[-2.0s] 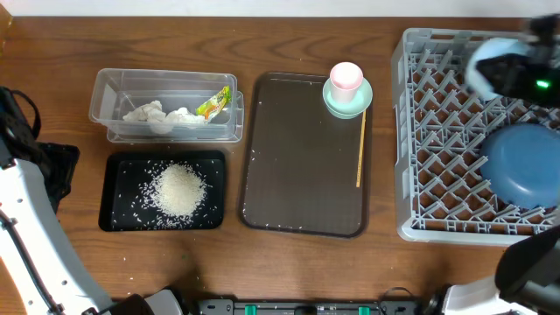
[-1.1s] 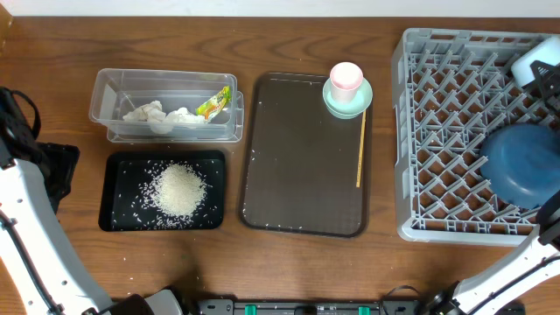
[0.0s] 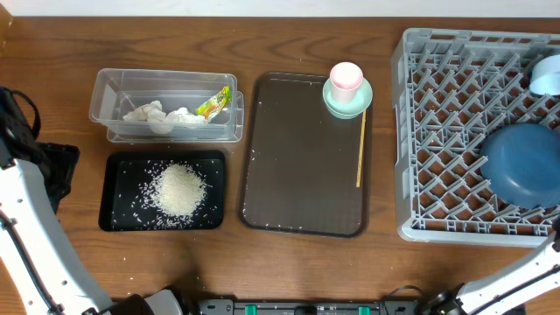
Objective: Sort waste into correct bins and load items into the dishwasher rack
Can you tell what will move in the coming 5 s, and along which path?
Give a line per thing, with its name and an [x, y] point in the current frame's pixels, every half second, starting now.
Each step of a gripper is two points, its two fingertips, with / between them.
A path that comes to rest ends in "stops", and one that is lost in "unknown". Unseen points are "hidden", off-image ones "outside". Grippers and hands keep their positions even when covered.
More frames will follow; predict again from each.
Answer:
light blue bowl: [549, 75] [557, 65] hidden hidden hidden hidden hidden hidden hidden hidden [510, 46]
robot's right gripper: outside outside [557, 41]/[558, 47] [517, 0]/[526, 13] outside [537, 32]/outside [548, 58]/outside [551, 62]/outside [558, 67]/[558, 67] outside [517, 35]/[517, 35]

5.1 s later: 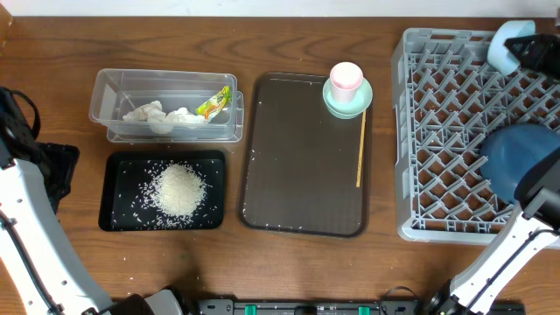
light blue bowl: [510, 46] [516, 50] [520, 50] [522, 52] [523, 64] [523, 81] [523, 82] [524, 82] [526, 86] [528, 91] [528, 91]
robot's right gripper: [507, 42]/[507, 42] [541, 46]/[541, 46] [541, 45]/[541, 45] [524, 48]/[524, 48] [541, 65]/[541, 68] outside [550, 43]/[550, 43] [539, 67]/[539, 67] [555, 80]/[555, 80] outside [356, 6]/outside

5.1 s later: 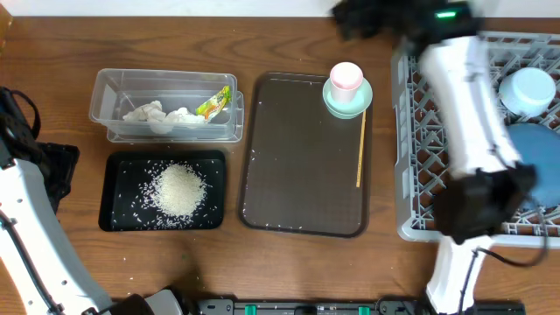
pink cup: [346, 81] [346, 81] hidden [347, 84] hidden hidden [445, 58] [454, 78] [465, 91] [462, 76] [468, 65]
robot's right gripper: [323, 22]/[362, 5] [295, 71]/[325, 49] [312, 86]/[337, 70] [328, 85]/[345, 78] [332, 84]/[332, 84] [349, 57]/[349, 57] [442, 45]/[442, 45] [456, 77]/[456, 77] [478, 89]/[478, 89] [472, 75]/[472, 75] [474, 72]/[474, 72]

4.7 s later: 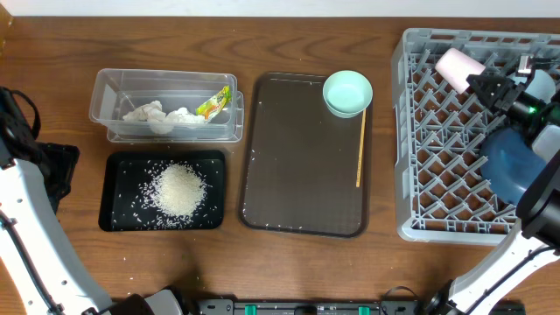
pink cup: [460, 70] [473, 61] [467, 69] [465, 75] [469, 80] [473, 89] [473, 96] [473, 99] stops
robot's right gripper: [468, 78]/[468, 78] [486, 66]/[486, 66] [478, 72]/[478, 72] [480, 74]/[480, 74] [482, 75]/[480, 80] [509, 66]/[502, 89] [518, 31]/[540, 48] [465, 55]/[465, 55] [468, 81]/[468, 81] [486, 96]/[486, 96] [460, 50]/[496, 63]

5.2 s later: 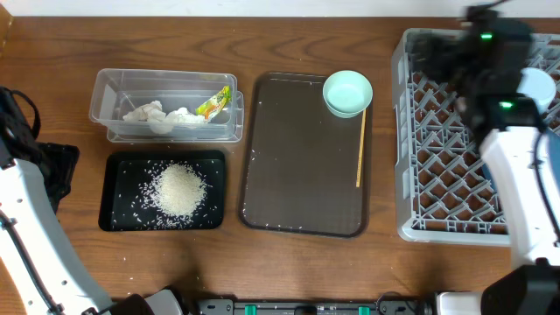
mint green bowl: [347, 94] [347, 94] [347, 95] [348, 98] [364, 89] [439, 106] [449, 116] [431, 143] [431, 147] [437, 142] [446, 137]
robot's right gripper: [398, 44]/[438, 47] [299, 113]/[333, 94] [313, 118]/[331, 108] [324, 116]/[329, 114] [332, 95]/[332, 95] [429, 102]/[429, 102] [445, 104]/[445, 104] [429, 137]/[429, 137] [430, 140]/[430, 140] [443, 129]/[443, 129] [445, 128]/[445, 128]

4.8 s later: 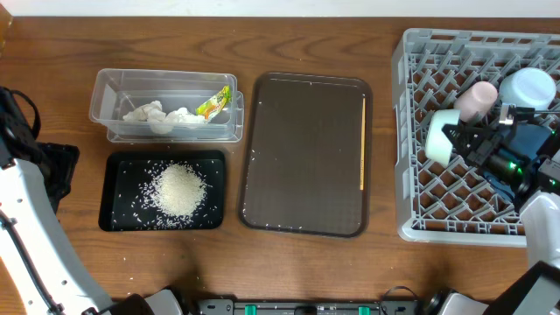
mint green bowl: [442, 137] [452, 136] [453, 124] [429, 118] [426, 115] [428, 115] [433, 116] [436, 124] [436, 140] stops
robot's right gripper: [444, 128]/[444, 128] [455, 129]/[455, 129] [458, 116]/[458, 116] [434, 109]/[434, 109] [426, 106]/[426, 106] [429, 108]/[429, 108] [431, 116]/[431, 116] [441, 125]/[442, 128] [455, 136]/[463, 143] [454, 116]/[454, 116] [439, 128]/[439, 128]

